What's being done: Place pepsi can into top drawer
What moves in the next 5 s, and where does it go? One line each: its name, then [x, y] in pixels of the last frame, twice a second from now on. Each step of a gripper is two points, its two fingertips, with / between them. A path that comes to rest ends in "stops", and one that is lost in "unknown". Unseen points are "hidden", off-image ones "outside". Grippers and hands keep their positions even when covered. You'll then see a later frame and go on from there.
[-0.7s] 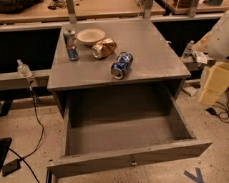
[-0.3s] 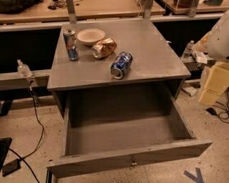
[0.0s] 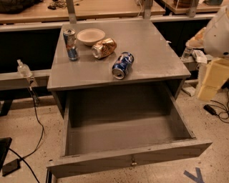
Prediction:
blue Pepsi can: [123, 66] [122, 65] [122, 65] [122, 65] [122, 65] [122, 65] [124, 66] [127, 66] [127, 66] [125, 60] [128, 57]
robot gripper with yellow fingers: [186, 45]/[201, 102] [149, 27]/[178, 73] [121, 20]/[154, 60] [106, 22]/[139, 57] [104, 32]/[138, 64] [102, 50]/[139, 75] [107, 62]/[138, 80] [113, 70]/[135, 81] [117, 71]/[135, 80] [112, 65]/[130, 75] [113, 61]/[130, 74]

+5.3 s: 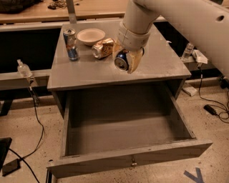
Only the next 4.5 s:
blue Pepsi can: [129, 57] [133, 62] [135, 72] [138, 85] [140, 97] [141, 113] [140, 122] [139, 127] [135, 130] [128, 135]
robot gripper with yellow fingers: [114, 60]/[130, 73] [117, 63]/[133, 80] [120, 73]/[134, 90] [123, 85]/[135, 101] [126, 97]/[136, 113] [128, 110]/[137, 127] [128, 119]/[135, 135] [127, 123]/[134, 140] [127, 124]/[133, 141] [138, 102]/[146, 135]

